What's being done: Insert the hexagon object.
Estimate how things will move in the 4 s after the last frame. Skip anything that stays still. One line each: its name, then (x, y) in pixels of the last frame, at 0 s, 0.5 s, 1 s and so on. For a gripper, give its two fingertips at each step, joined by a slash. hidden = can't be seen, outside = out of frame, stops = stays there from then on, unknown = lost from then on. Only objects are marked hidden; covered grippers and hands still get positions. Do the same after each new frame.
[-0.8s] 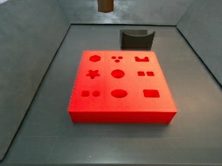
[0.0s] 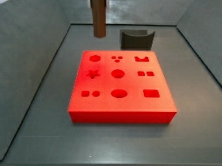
brown hexagonal peg: (99, 15) (104, 19) (98, 34) (93, 35) (94, 43) (93, 45) (92, 47) (91, 49) (93, 52)
robot gripper: (91, 8)/(106, 8) (97, 15)/(111, 15) (91, 32)/(104, 32) (86, 32)/(99, 33) (87, 40)/(100, 40) (86, 42)/(99, 42) (85, 45)/(98, 44) (84, 47)/(97, 46) (86, 51)/(99, 51)

